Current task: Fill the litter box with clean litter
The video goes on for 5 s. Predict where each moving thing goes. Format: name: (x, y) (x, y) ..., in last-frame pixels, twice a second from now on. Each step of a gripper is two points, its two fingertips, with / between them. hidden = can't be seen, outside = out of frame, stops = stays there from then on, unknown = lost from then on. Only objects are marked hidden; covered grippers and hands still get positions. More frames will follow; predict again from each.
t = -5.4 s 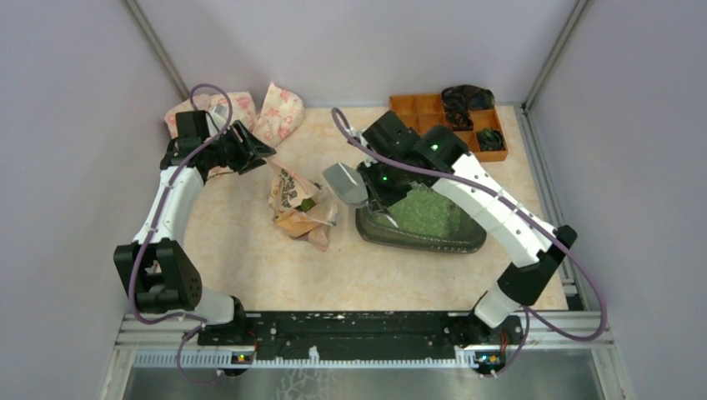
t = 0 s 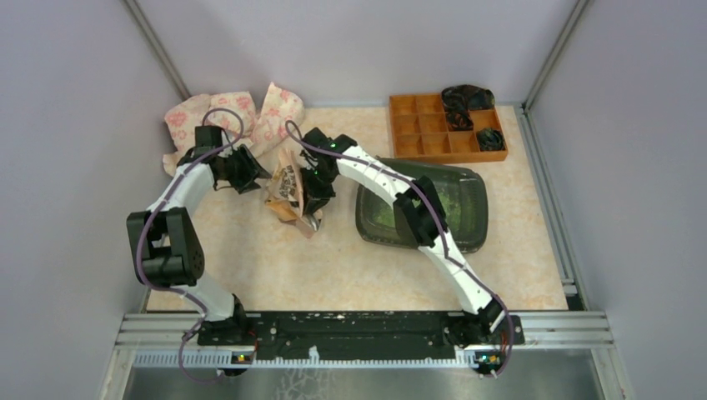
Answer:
silver metal scoop: (303, 208) (309, 204) (315, 201) (328, 201) (341, 203) (378, 203) (418, 202) hidden hidden hidden (419, 187)
robot's left gripper: (261, 185)/(271, 176) (261, 184)/(272, 176) (257, 180)/(268, 171) (255, 178)/(267, 169) (253, 173)/(265, 164) (258, 171)/(269, 162) (270, 169)/(280, 161) (271, 168)/(281, 160) stops
robot's right gripper: (308, 213)/(310, 213) (317, 207)/(319, 206) (324, 203)/(326, 202) (335, 217)/(337, 216) (358, 217)/(360, 216) (402, 214)/(405, 212) (439, 210)/(442, 210) (424, 212)/(427, 211) (438, 193)/(440, 191) (460, 209)/(461, 207) (448, 202)/(449, 200)

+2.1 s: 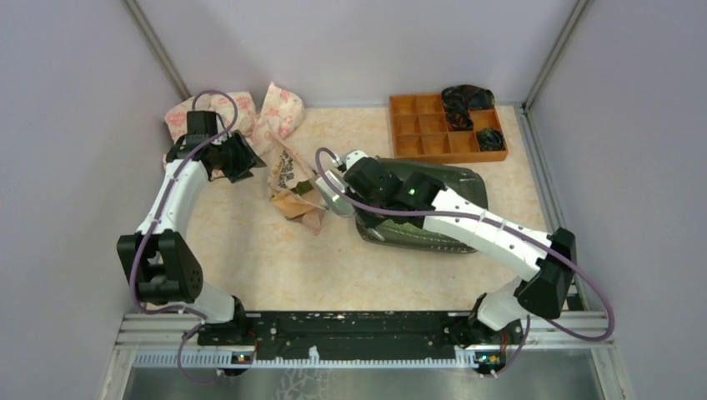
silver metal scoop: (344, 203) (384, 203) (425, 202) hidden hidden hidden (417, 190) (405, 176) (387, 169) (361, 186) (335, 203)
robot's left gripper: (253, 173)/(265, 164) (261, 170)/(272, 161) (270, 169)/(280, 160) (271, 168)/(281, 160) (271, 168)/(281, 160) (275, 168)/(285, 160) (276, 168)/(286, 160) (275, 168)/(286, 160) (272, 166)/(283, 158) (252, 157)/(264, 147) (250, 153)/(260, 142)
robot's right gripper: (363, 216)/(365, 215) (412, 211)/(414, 210) (438, 215)/(441, 214) (423, 212)/(425, 211) (441, 193)/(443, 191) (459, 206)/(461, 204) (446, 204)/(447, 201) (443, 208)/(444, 206) (417, 178)/(419, 177) (368, 215)/(370, 213) (350, 214)/(352, 213)

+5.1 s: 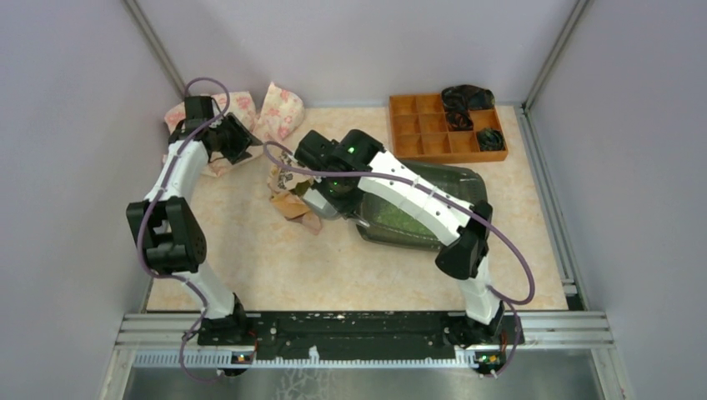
printed paper litter bag: (296, 192) (296, 193) (297, 200) (299, 209) (300, 217) stops
silver metal scoop: (328, 208) (321, 204) (319, 213) (321, 229) (320, 237) (319, 231) (321, 228) (323, 225) (314, 226) (315, 239) (316, 241)
robot's left gripper: (251, 154)/(261, 143) (257, 159)/(266, 149) (264, 161)/(273, 150) (266, 159)/(275, 149) (275, 163)/(285, 154) (280, 166)/(290, 158) (272, 174)/(282, 168) (270, 183)/(280, 176) (274, 186)/(285, 180) (278, 182)/(288, 177) (279, 181)/(289, 176)
robot's right gripper: (349, 212)/(351, 211) (335, 202)/(337, 201) (326, 200)/(328, 199) (332, 236)/(334, 235) (328, 254)/(330, 252) (327, 240)/(329, 238) (328, 233)/(330, 231) (332, 229)/(333, 227) (323, 217)/(325, 215) (334, 219)/(334, 219) (331, 248)/(338, 243)

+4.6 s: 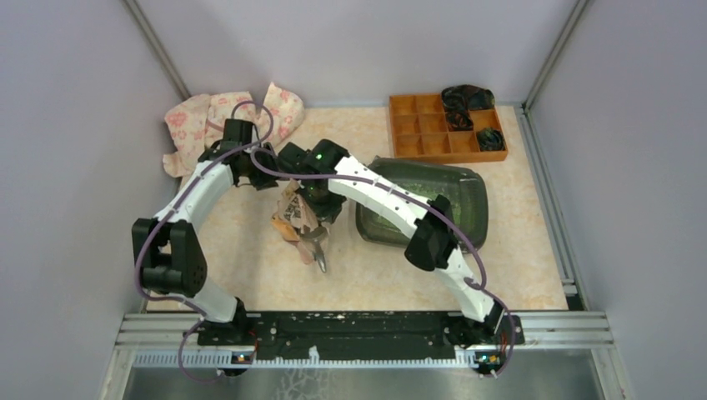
printed paper litter bag: (302, 219) (301, 218) (300, 216) (299, 215) (299, 215) (300, 217) (302, 218) (305, 219) (310, 218) (315, 218) (318, 217)
silver metal scoop: (315, 242) (316, 240) (317, 240) (316, 239) (315, 241) (316, 235) (317, 228) (321, 224) (325, 224) (330, 223) (333, 222)
robot's left gripper: (279, 183)/(289, 178) (278, 181)/(289, 176) (277, 181)/(287, 176) (277, 181)/(287, 176) (277, 182)/(287, 176) (277, 182)/(287, 177) (277, 180)/(288, 175) (283, 179)/(293, 174) (297, 185)/(308, 182) stops
robot's right gripper: (332, 220)/(333, 220) (323, 249)/(333, 242) (311, 249)/(320, 243) (314, 247)/(323, 242) (314, 253)/(323, 249) (324, 251)/(329, 249) (331, 237)/(335, 235) (321, 224)/(325, 221) (343, 235)/(347, 232) (341, 222)/(345, 219) (339, 219)/(343, 216)

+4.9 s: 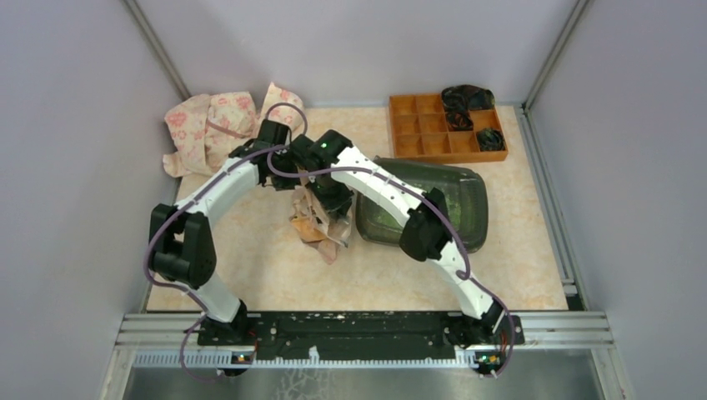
printed paper litter bag: (319, 218) (312, 210) (306, 203) stops
silver metal scoop: (334, 223) (327, 217) (319, 214) (318, 211) (321, 213) (322, 218) (322, 227) (323, 231) (324, 225) (325, 216) (325, 211)
robot's left gripper: (296, 187)/(307, 184) (277, 186)/(288, 181) (276, 186)/(286, 181) (275, 185)/(285, 180) (274, 184)/(285, 179) (275, 183)/(285, 178) (274, 182)/(285, 177) (274, 182)/(285, 177) (273, 180)/(283, 175) (271, 145)/(281, 140) (279, 148)/(289, 143)
robot's right gripper: (339, 219)/(343, 216) (329, 215)/(333, 212) (326, 213)/(330, 211) (326, 201)/(330, 199) (338, 218)/(342, 216) (334, 233)/(338, 230) (332, 240)/(335, 238) (329, 243)/(332, 241) (331, 227)/(335, 225) (336, 213)/(340, 211) (327, 210)/(331, 209)

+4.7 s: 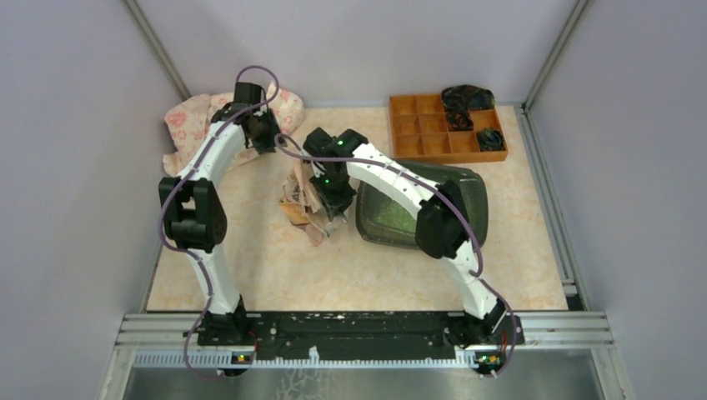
silver metal scoop: (325, 211) (325, 211) (326, 211) (321, 207) (316, 201) (321, 204) (329, 209) (341, 212) (354, 215) (385, 202) (393, 201)
robot's right gripper: (333, 218)/(337, 216) (333, 215)/(337, 214) (330, 224)/(334, 223) (327, 215)/(331, 215) (321, 214)/(325, 213) (327, 205)/(330, 203) (343, 221)/(347, 219) (343, 239)/(347, 236) (374, 241)/(378, 238) (409, 210)/(413, 211) (405, 220)/(407, 223)

